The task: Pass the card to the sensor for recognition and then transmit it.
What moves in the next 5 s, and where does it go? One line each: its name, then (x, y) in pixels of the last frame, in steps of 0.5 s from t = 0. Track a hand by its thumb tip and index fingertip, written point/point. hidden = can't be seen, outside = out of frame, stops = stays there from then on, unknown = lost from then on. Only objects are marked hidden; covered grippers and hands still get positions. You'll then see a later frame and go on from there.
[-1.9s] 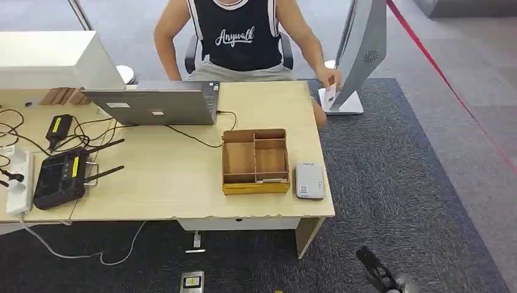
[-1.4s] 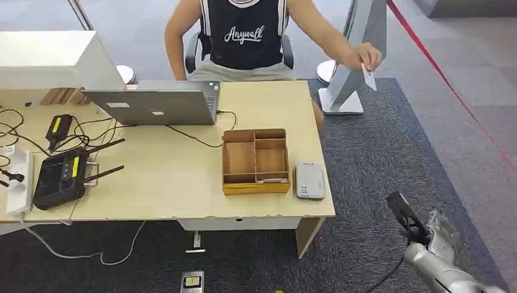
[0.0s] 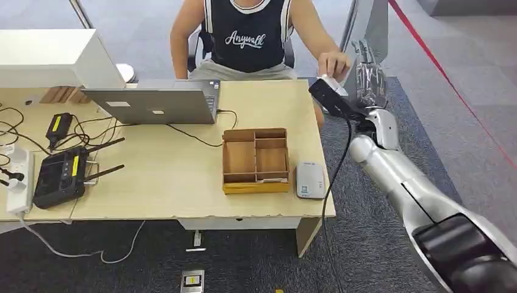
white printed ID card: (337, 85) (336, 85) (336, 87) (341, 94) (343, 109) (343, 140) (337, 162) (327, 171) (324, 173) (324, 173) (327, 164)
five-fingered robot hand: (347, 79)/(355, 44) (345, 81)/(355, 52) (342, 84)/(352, 63) (336, 94)/(341, 84) (338, 110)/(341, 102) (338, 141)/(339, 134) (333, 163)/(335, 156) (325, 174)/(326, 166) (321, 176)/(322, 168) (321, 176)/(322, 168) (324, 167)/(325, 158)
human hand: (325, 75)/(334, 76) (324, 78)/(333, 79) (318, 80)/(323, 82) (287, 83)/(280, 85) (278, 105)/(280, 110) stops

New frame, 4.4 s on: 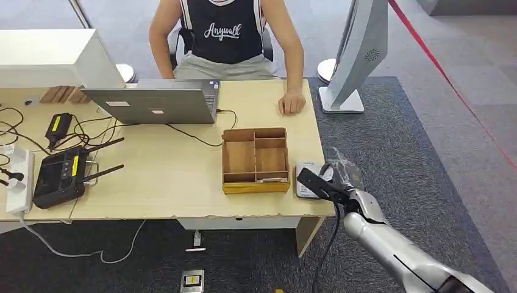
white printed ID card: (324, 173) (324, 172) (339, 129) (343, 104) (329, 93) (309, 87) (302, 89) hidden (284, 104) stops
five-fingered robot hand: (321, 176)/(322, 168) (322, 176)/(322, 168) (334, 131)/(335, 122) (337, 106)/(339, 96) (325, 94)/(326, 85) (308, 88)/(309, 79) (302, 89)/(303, 76) (303, 86)/(305, 58) (309, 87)/(313, 57) (296, 135)/(290, 111) (290, 146)/(282, 118)
human hand: (279, 108)/(283, 113) (279, 108)/(283, 113) (279, 103)/(283, 109) (287, 84)/(291, 92) (297, 84)/(306, 89) (297, 86)/(306, 90) (290, 87)/(297, 92) (285, 91)/(293, 97) (288, 96)/(297, 100) (287, 99)/(300, 104) (291, 99)/(303, 104)

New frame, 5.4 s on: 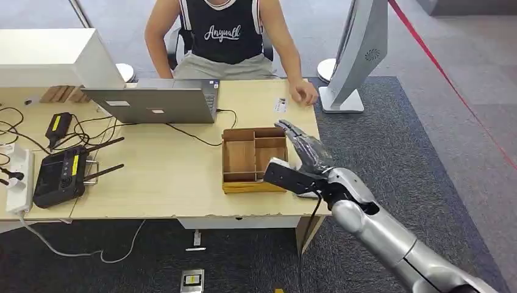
five-fingered robot hand: (285, 155)/(275, 124) (279, 163)/(269, 135) (272, 172)/(262, 146) (269, 179)/(258, 155) (274, 177)/(264, 153) (280, 176)/(271, 152) (282, 175)/(273, 151) (277, 177)/(268, 152) (273, 178)/(263, 153) (269, 180)/(264, 165) (269, 181)/(267, 173)

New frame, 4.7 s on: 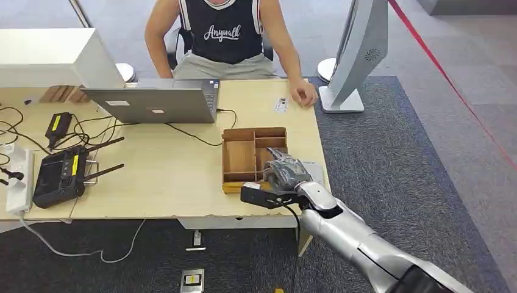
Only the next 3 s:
thin white card: (272, 180) (275, 179) (278, 174) stops
five-fingered robot hand: (267, 181)/(265, 173) (271, 180)/(268, 173) (275, 176)/(272, 168) (285, 121)/(282, 110) (288, 95)/(284, 86) (279, 78)/(275, 67) (271, 82)/(268, 72)
human hand: (296, 100)/(305, 104) (296, 100)/(305, 104) (296, 100)/(305, 104) (295, 98)/(305, 103) (262, 49)/(266, 41) (267, 81)/(275, 87) (264, 80)/(272, 86)

